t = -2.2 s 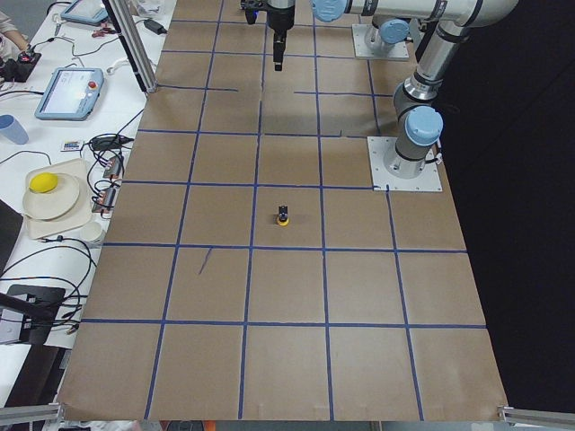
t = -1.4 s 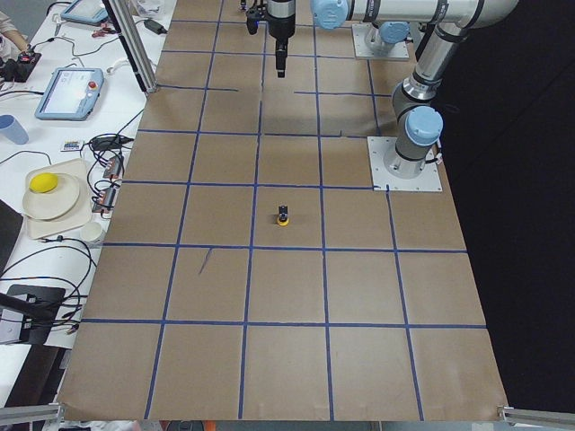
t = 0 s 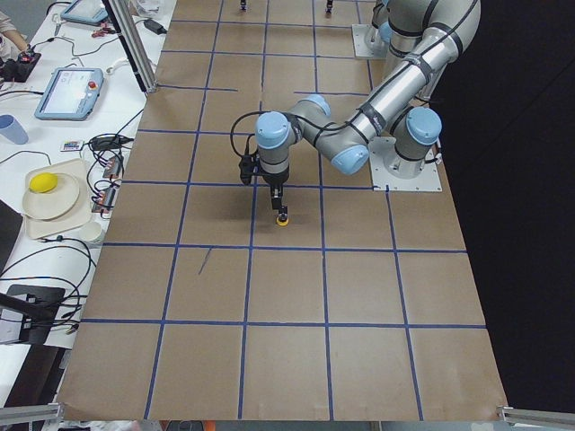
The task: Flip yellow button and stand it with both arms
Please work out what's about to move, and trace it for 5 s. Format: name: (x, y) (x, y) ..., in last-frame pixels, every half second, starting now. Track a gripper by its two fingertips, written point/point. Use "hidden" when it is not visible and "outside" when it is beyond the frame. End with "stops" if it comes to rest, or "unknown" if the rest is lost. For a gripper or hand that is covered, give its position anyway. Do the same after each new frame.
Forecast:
yellow push button with black body: (283, 216) (283, 216) (283, 216) (283, 215) (280, 210) (278, 205) (277, 201) hidden hidden hidden hidden
robot's left gripper: (279, 206)/(279, 183) (281, 227)/(281, 203) (283, 223)/(282, 199) (284, 225)/(283, 202) (284, 224)/(283, 203) (282, 219)/(282, 209) (277, 192)/(277, 182) (282, 124)/(283, 113) (297, 47)/(297, 35) (304, 4)/outside outside

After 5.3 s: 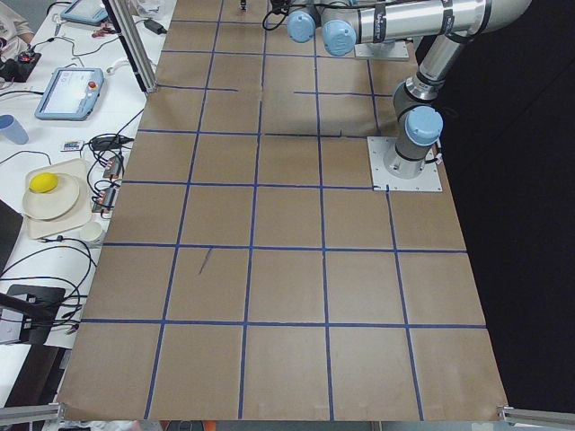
robot's left gripper: outside outside outside outside outside outside outside outside outside (308, 13)/outside (296, 55)/(298, 29)

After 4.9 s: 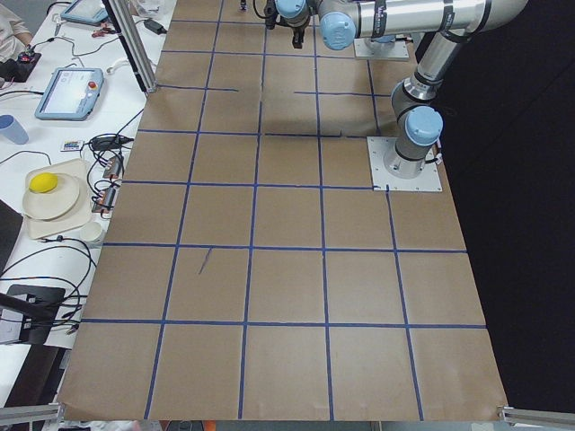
robot's left gripper: (300, 43)/(303, 15) (280, 78)/(281, 56) (272, 83)/(270, 64) (271, 81)/(269, 63) (274, 74)/(274, 55) (274, 70)/(274, 51) (274, 69)/(274, 50) (274, 67)/(273, 48) (270, 69)/(269, 51) stops
robot's right gripper: outside outside outside outside outside outside outside (286, 4)/(278, 1) (289, 3)/outside outside outside

